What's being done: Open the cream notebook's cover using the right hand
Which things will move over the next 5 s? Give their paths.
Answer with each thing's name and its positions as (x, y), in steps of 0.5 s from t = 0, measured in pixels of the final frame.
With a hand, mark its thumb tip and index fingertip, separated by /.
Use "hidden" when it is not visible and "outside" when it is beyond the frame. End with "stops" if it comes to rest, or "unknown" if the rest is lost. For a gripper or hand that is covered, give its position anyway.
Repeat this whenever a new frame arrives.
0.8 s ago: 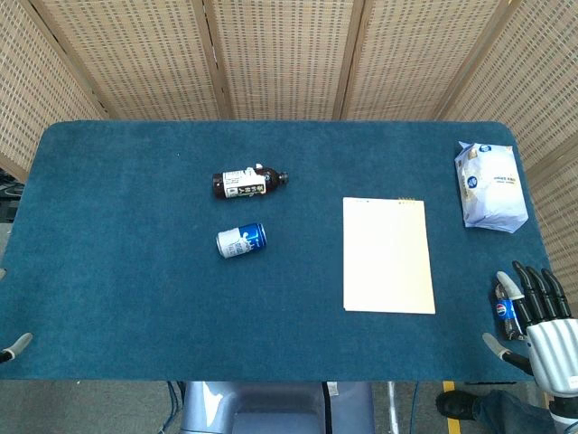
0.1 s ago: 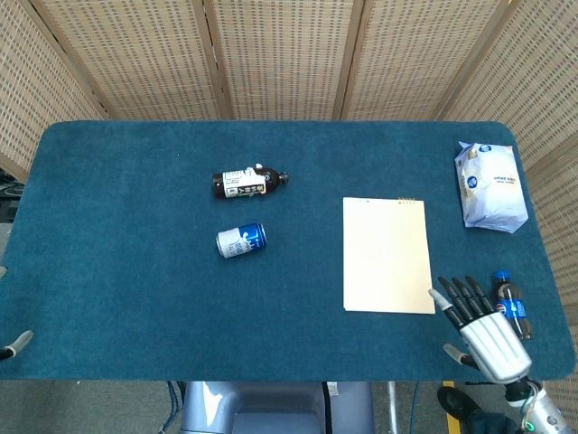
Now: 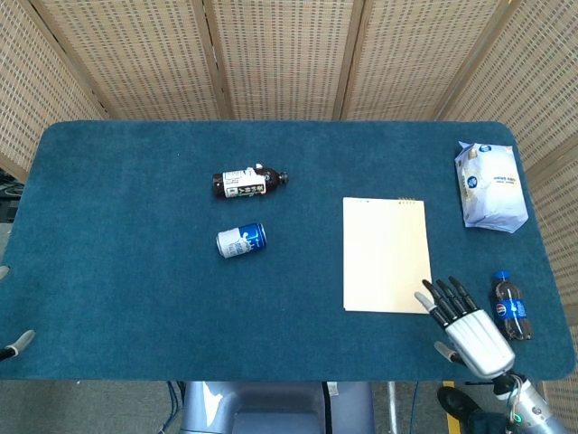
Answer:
cream spiral notebook: (387, 255) (387, 255) (387, 255) (387, 255) (385, 252) (378, 241) (374, 237) (373, 237) (375, 239) (373, 262) (370, 291)
right robot hand: (436, 344)/(416, 294) (421, 329)/(401, 289) (410, 316)/(390, 285) (411, 310)/(392, 280) (409, 305)/(394, 274) (405, 287)/(393, 256) (395, 274)/(379, 241) (392, 269)/(383, 249) (396, 266)/(391, 254) (397, 289)/(392, 278) (400, 318)/(394, 309)

